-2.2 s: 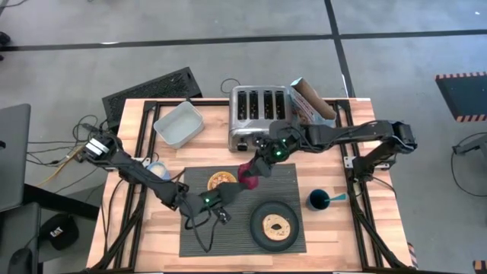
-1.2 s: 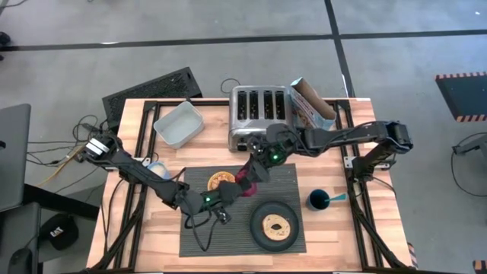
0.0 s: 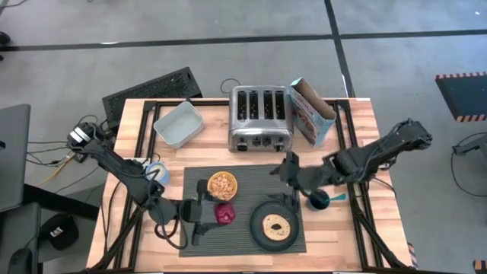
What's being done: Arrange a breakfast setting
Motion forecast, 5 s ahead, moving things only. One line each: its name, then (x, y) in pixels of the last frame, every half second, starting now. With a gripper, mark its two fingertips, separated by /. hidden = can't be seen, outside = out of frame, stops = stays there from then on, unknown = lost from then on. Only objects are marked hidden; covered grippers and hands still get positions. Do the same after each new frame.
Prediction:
red apple: (224, 213) (219, 211) (214, 212) (210, 213) (206, 214) (206, 216) (206, 216) (207, 217) (211, 219) (217, 220) (219, 219)
robot's left gripper: (229, 205)/(227, 223) (222, 205)/(222, 220) (212, 210)/(210, 225) (208, 208)/(206, 223) (208, 208)/(207, 222) (209, 206)/(209, 220) (209, 209)/(208, 224) (209, 210)/(209, 222) (214, 212)/(212, 227) (222, 212)/(222, 228) (222, 207)/(222, 223)
robot's right gripper: (267, 194)/(269, 173) (272, 214)/(272, 191) (267, 211)/(268, 188) (265, 207)/(266, 185) (265, 207)/(266, 185) (265, 207)/(266, 185) (265, 207)/(266, 185) (265, 207)/(265, 185) (245, 209)/(247, 188) (226, 224)/(224, 201) (231, 227)/(227, 207)

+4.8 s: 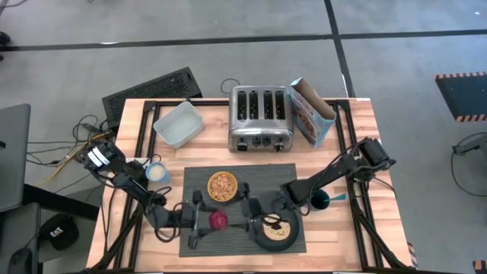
red apple: (218, 220) (220, 218) (221, 215) (223, 212) (228, 208) (251, 186) (250, 179) stops
robot's left gripper: (222, 211)/(222, 226) (222, 207)/(222, 223) (224, 205)/(223, 221) (225, 204)/(225, 220) (221, 203)/(221, 223) stops
robot's right gripper: (227, 227)/(223, 206) (226, 227)/(222, 206) (224, 223)/(221, 203) (223, 220)/(221, 203) (232, 213)/(231, 198) (255, 194)/(255, 180) (252, 181)/(254, 170) stops

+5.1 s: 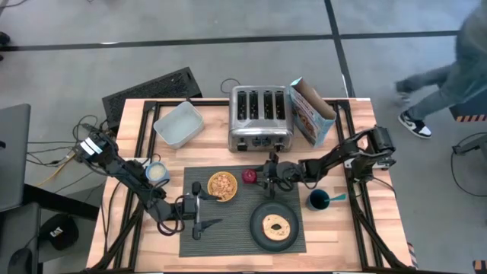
robot's right gripper: (252, 183)/(253, 172) (253, 182)/(255, 171) (254, 182)/(256, 171) (254, 183)/(257, 170) (256, 183)/(259, 166) (264, 179)/(267, 163) (283, 178)/(288, 162) (311, 185)/(323, 174) (325, 194)/(341, 187) (330, 203)/(347, 197) (329, 203)/(340, 198)

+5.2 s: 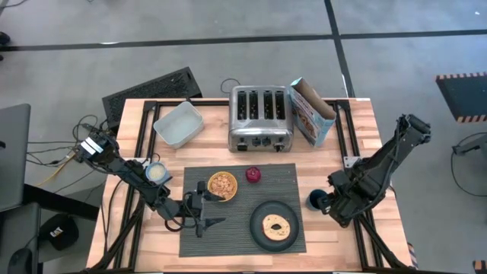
spoon with teal handle: hidden hidden hidden hidden hidden (344, 218) (352, 250) (352, 250) (352, 250) hidden (352, 250)
robot's right gripper: (331, 202)/(339, 199) (334, 201)/(336, 200) (334, 200)/(336, 199) (334, 196)/(337, 195) (331, 196)/(338, 190) (345, 204)/(353, 195) (339, 205)/(346, 195) (340, 219)/(346, 210) (334, 223)/(340, 212) (325, 216)/(330, 206) (330, 199)/(330, 198)

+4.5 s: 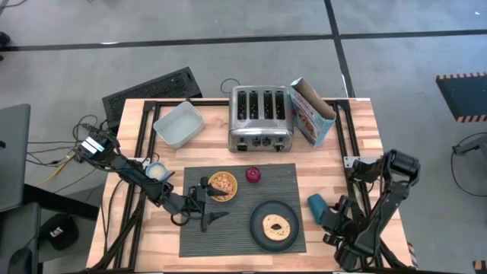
dark teal cup: (319, 209) (321, 202) (324, 189) (325, 188) (324, 192) stops
robot's right gripper: (325, 216)/(330, 206) (330, 199)/(330, 198) (333, 179)/(333, 178) (333, 184)/(333, 184) (331, 188)/(332, 187) (329, 188)/(330, 186) (328, 189)/(331, 184) (339, 200)/(343, 195) (348, 218)/(351, 211) (348, 227)/(349, 221) (351, 228)/(351, 221)

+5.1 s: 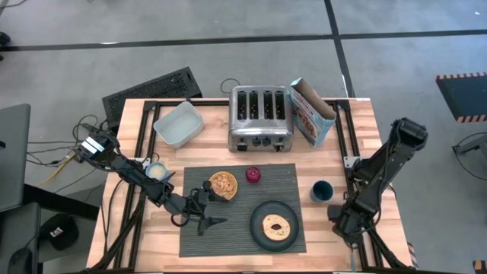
spoon with teal handle: (352, 250) (350, 250) (348, 250) (351, 253) (350, 255) (334, 247) (311, 235) (288, 223) (254, 215) (242, 215) (237, 214)
robot's left gripper: (229, 202)/(228, 219) (229, 202)/(228, 219) (229, 202)/(228, 219) (229, 202)/(228, 219) (229, 202)/(228, 219) (229, 201)/(228, 219) (229, 199)/(229, 217) (240, 189)/(243, 206) (249, 183)/(252, 199) (248, 185)/(251, 197) (248, 186)/(250, 195)
robot's right gripper: (351, 228)/(351, 222) (353, 233)/(353, 226) (355, 238)/(355, 232) (354, 241)/(354, 235) (353, 241)/(353, 240) (352, 224)/(352, 223) (345, 215)/(345, 215) (307, 201)/(307, 200) (271, 193)/(271, 193) (257, 194)/(257, 194) (253, 191)/(253, 190)

